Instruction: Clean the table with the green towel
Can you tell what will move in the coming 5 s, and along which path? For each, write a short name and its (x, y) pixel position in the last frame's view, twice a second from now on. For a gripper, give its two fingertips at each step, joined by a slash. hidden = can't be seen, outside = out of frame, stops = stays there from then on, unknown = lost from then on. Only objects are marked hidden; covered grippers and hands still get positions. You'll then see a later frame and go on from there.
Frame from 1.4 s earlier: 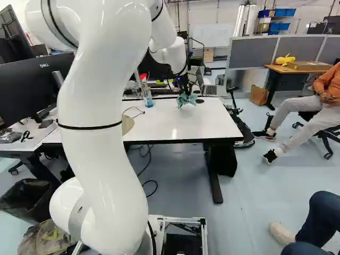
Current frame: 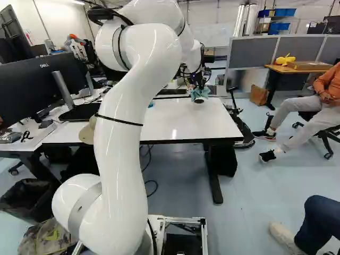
green towel: (200, 94) (201, 93) (201, 92) (201, 93) (201, 96) (200, 98) (199, 100) stops
robot's right gripper: (199, 94)/(203, 94) (201, 92)/(204, 92) (201, 91)/(204, 92) (201, 92)/(204, 92) (201, 93)/(204, 93) (201, 97)/(204, 98) (201, 99)/(203, 100) (195, 97)/(210, 100) (193, 95)/(210, 98) (189, 93)/(206, 96) (188, 94)/(207, 97)

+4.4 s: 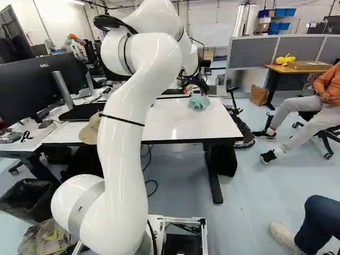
robot's right gripper: (189, 94)/(207, 97) (188, 94)/(206, 97) (190, 93)/(208, 96) (189, 94)/(209, 97) (188, 94)/(207, 98) (184, 96)/(204, 99) (178, 98)/(198, 101) (170, 103)/(190, 105) (160, 109)/(181, 110) (153, 115)/(175, 116) (148, 119)/(171, 120)

